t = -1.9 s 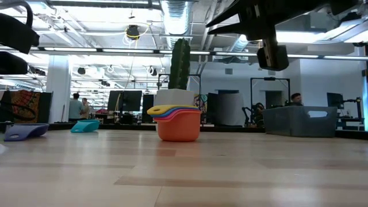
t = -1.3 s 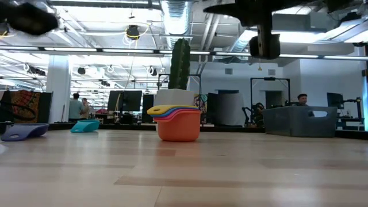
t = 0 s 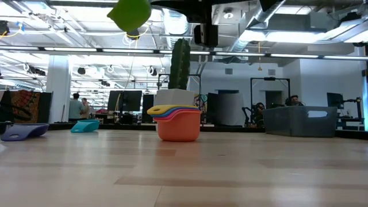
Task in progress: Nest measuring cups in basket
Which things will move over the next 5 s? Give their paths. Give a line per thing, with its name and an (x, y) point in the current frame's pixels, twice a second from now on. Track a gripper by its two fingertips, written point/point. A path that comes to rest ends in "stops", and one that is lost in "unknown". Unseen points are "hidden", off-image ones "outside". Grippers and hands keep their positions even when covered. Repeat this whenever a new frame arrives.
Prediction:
green measuring cup: (130, 13) (139, 13) (148, 13) hidden hidden hidden hidden hidden hidden (176, 51) (180, 65)
robot's left gripper: (143, 5)/(143, 5) (150, 9)/(150, 9) (152, 12)/(151, 10) outside outside outside outside outside outside (166, 18)/(166, 18) (184, 65)/(184, 65)
robot's right gripper: outside/(153, 2) outside/(155, 1) outside outside outside outside outside outside outside (208, 9)/(217, 30) (260, 11)/(267, 23)

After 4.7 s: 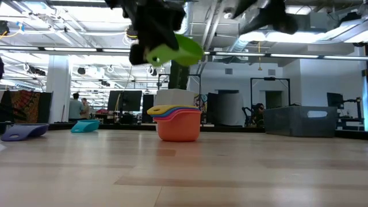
green measuring cup: (176, 51) (182, 74) (174, 89) (172, 94) (173, 96) (175, 99) stops
robot's left gripper: (178, 48)/(178, 48) (186, 69)/(186, 69) (176, 81)/(176, 81) (173, 86)/(173, 86) (172, 85)/(172, 84) (168, 88)/(176, 71) (141, 77)/(148, 64) (166, 74)/(172, 66) (168, 66)/(175, 59) (162, 82)/(171, 76) (164, 82)/(173, 77)
robot's right gripper: (234, 18)/(243, 34) (267, 11)/(273, 22) (268, 14)/(274, 23) (270, 12)/(275, 21) (270, 11)/(275, 21) (268, 12)/(274, 22) (268, 14)/(274, 23) (246, 20)/(251, 29) (246, 28)/(252, 37) (218, 31)/(225, 43) (218, 27)/(225, 40)

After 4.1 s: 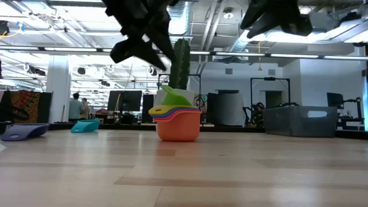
green measuring cup: (176, 100) (176, 100) (176, 100) (176, 101) (177, 105) (178, 110) (178, 110) (177, 110) (173, 110) stops
robot's left gripper: (169, 69)/(176, 62) (156, 86)/(165, 81) (163, 85)/(171, 81) (164, 94)/(172, 90) (156, 92)/(164, 88) (126, 103)/(131, 101) (130, 111)/(134, 108) (143, 106)/(147, 104) (140, 105)/(145, 103) (98, 71)/(103, 69) (93, 84)/(100, 84)
robot's right gripper: (241, 29)/(247, 39) (218, 30)/(225, 42) (218, 27)/(225, 40) (219, 29)/(225, 41) (221, 31)/(228, 43) (199, 88)/(209, 97) (182, 104)/(191, 112) (190, 110)/(199, 117) (183, 105)/(192, 112) (206, 97)/(215, 106) (222, 26)/(226, 36)

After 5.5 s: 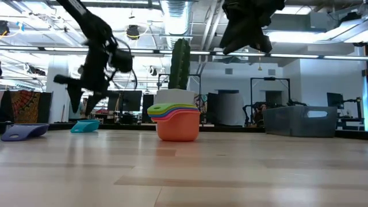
teal measuring cup: (86, 126) (88, 125) (96, 117) (104, 110) (115, 99) (141, 76) (169, 76) (170, 93) (170, 98) (170, 103) (170, 107)
robot's left gripper: (77, 112)/(87, 115) (77, 122)/(87, 125) (82, 123)/(91, 125) (93, 123)/(93, 123) (113, 95)/(113, 95) (137, 74)/(137, 74) (160, 76)/(160, 76) (163, 91)/(163, 91) (164, 95)/(167, 94) (159, 90)/(168, 86) (95, 77)/(103, 76)
robot's right gripper: (220, 46)/(224, 53) (220, 52)/(224, 58) (222, 53)/(225, 59) (222, 53)/(226, 59) (234, 49)/(238, 54) (237, 45)/(240, 51) (239, 44)/(242, 50) (242, 46)/(245, 52) (243, 46)/(246, 52) (248, 49)/(250, 55) (253, 53)/(255, 58)

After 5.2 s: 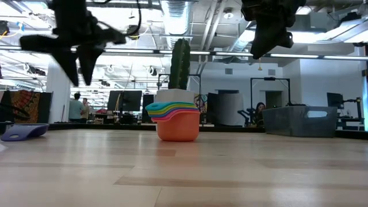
purple measuring cup: (25, 132) (25, 132) (25, 132) (26, 132) (27, 132) (40, 121) (82, 78) (139, 41) (166, 25) (169, 23) (170, 23)
robot's left gripper: (80, 86)/(89, 85) (37, 100)/(48, 99) (5, 107)/(26, 108) outside/(19, 120) outside/(19, 131) (22, 131)/(23, 131) (97, 75)/(98, 75) (159, 33)/(159, 33) (169, 26)/(169, 26) stops
robot's right gripper: (252, 54)/(254, 58) (230, 53)/(233, 59) (206, 70)/(212, 76) (207, 71)/(212, 77) (207, 69)/(212, 76) (210, 70)/(214, 76) (180, 16)/(183, 28) outside/(173, 21) (170, 13)/(174, 27) (171, 16)/(172, 21) (166, 20)/(167, 25)

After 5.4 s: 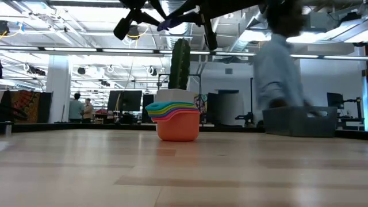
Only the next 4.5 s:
purple measuring cup: (171, 22) (168, 33) (165, 43) (166, 65) (169, 88) (172, 96) (173, 97) (174, 99) (174, 97) (174, 95)
robot's left gripper: (171, 27)/(173, 24) (157, 2)/outside (156, 2)/outside (157, 11)/(159, 4) (156, 16)/(158, 9) (156, 17)/(158, 10) (156, 17)/(158, 10) (156, 17)/(158, 10) (156, 17)/(158, 10) (154, 19)/(156, 12)
robot's right gripper: (165, 18)/(165, 19) (164, 7)/(164, 7) (166, 27)/(166, 28) (156, 57)/(156, 57) (161, 86)/(161, 86) (166, 89)/(166, 90) (165, 84)/(166, 92) (165, 78)/(167, 99) (166, 68)/(167, 92) (167, 72)/(170, 94)

